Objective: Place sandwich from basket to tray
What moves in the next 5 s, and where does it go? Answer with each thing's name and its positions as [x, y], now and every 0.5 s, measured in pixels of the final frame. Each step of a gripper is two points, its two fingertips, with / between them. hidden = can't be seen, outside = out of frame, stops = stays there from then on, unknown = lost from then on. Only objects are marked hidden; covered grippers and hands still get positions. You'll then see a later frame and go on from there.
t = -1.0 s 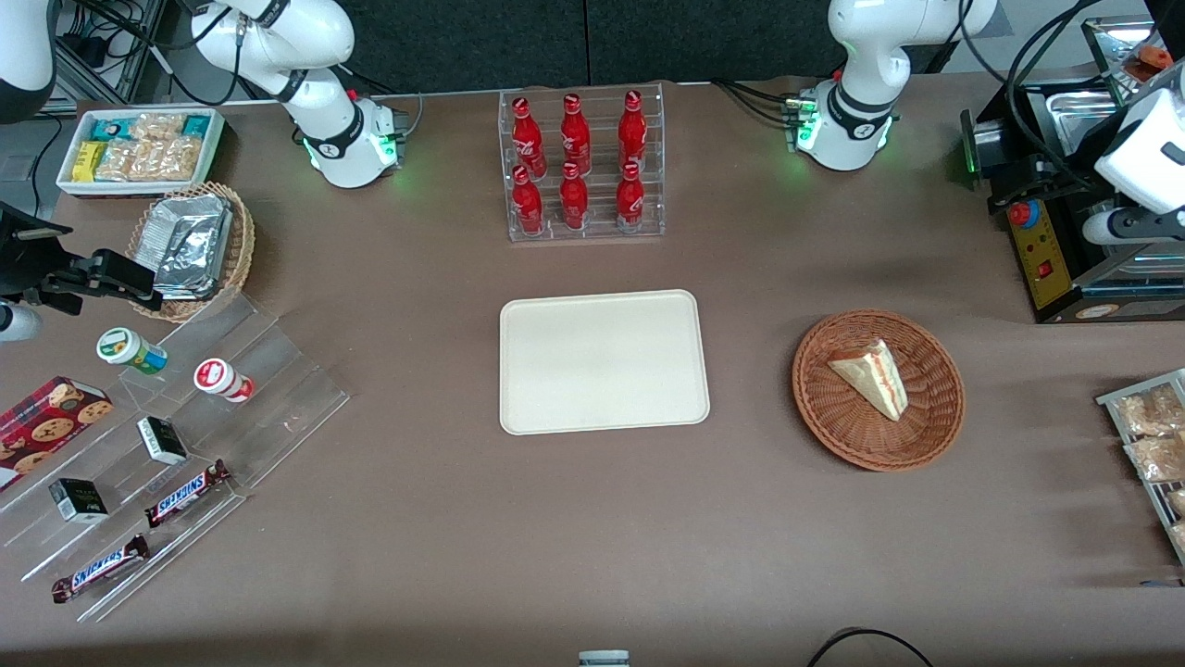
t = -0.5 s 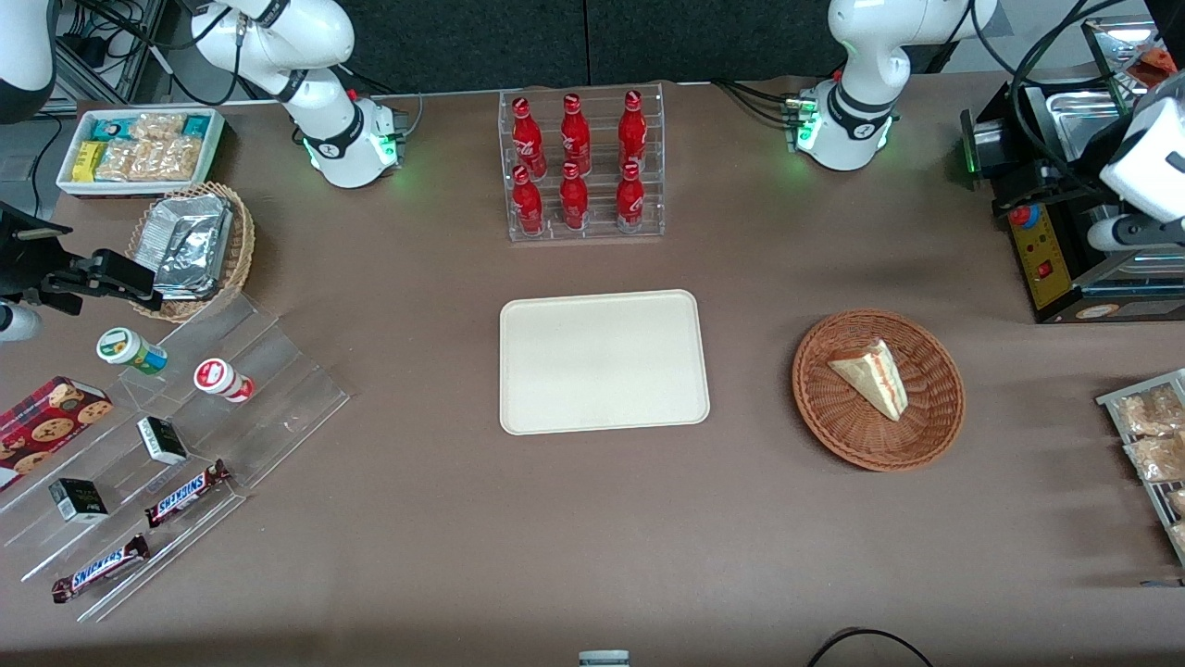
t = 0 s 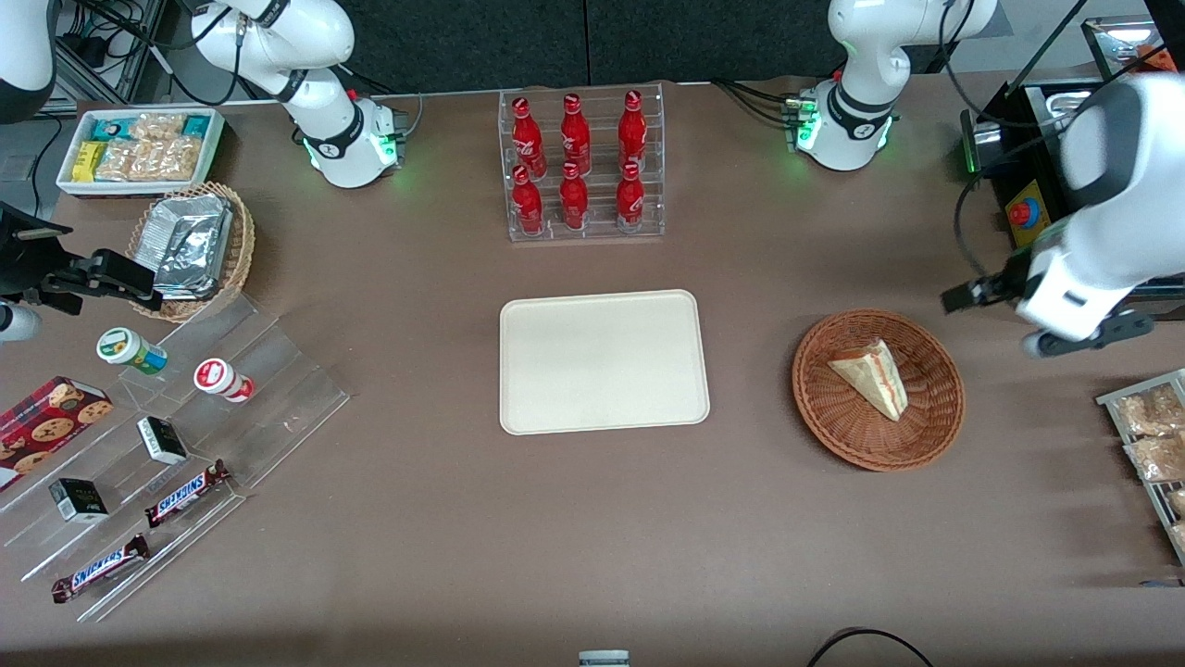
triangular sandwich: [872, 376] [872, 376] [872, 376] [872, 376] [873, 376] [878, 370] [854, 356] [731, 344] [649, 346] [621, 346] [606, 343]
gripper: [949, 306]/[1010, 290] [897, 355]/[939, 324] [870, 371]/[909, 341] [860, 375]/[897, 345] [860, 370]/[885, 350] [882, 358]/[892, 350] [857, 326]/[866, 322] [724, 305]/[733, 304] [642, 319]/[650, 318] [619, 323]/[627, 323] [604, 321]/[612, 320]

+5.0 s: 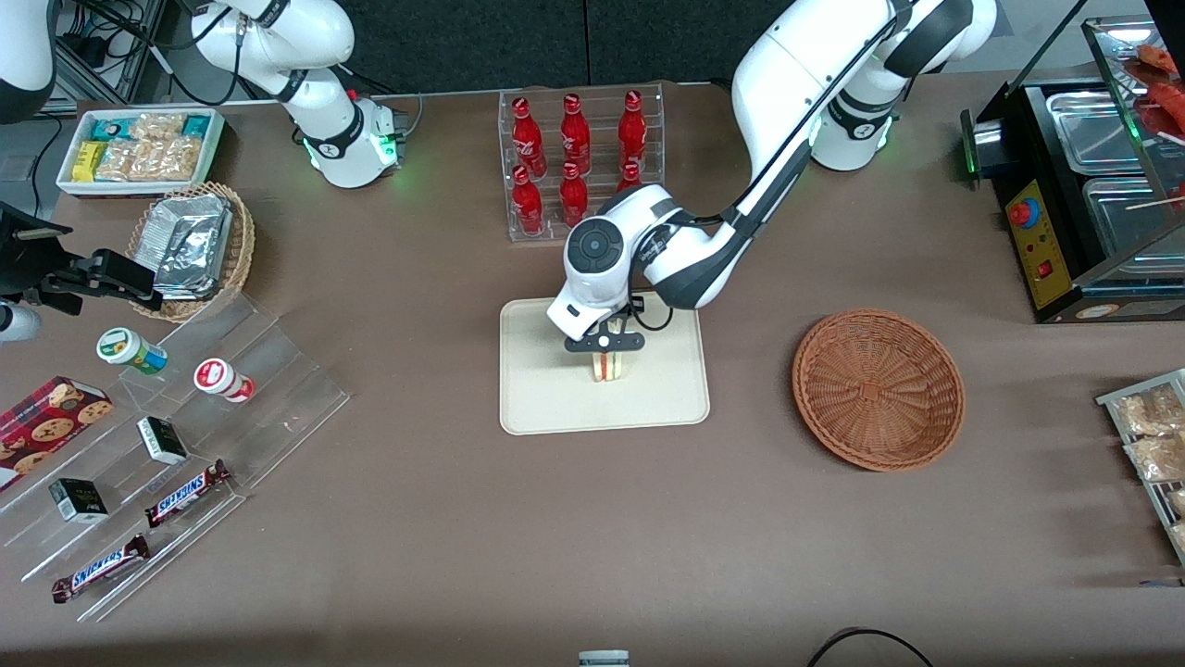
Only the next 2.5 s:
gripper: [604, 321]/[611, 320] [591, 331]/[628, 328] [631, 333]/[687, 317] [763, 295]/[827, 271] [885, 272]/[957, 257] [987, 223]/[1064, 218]

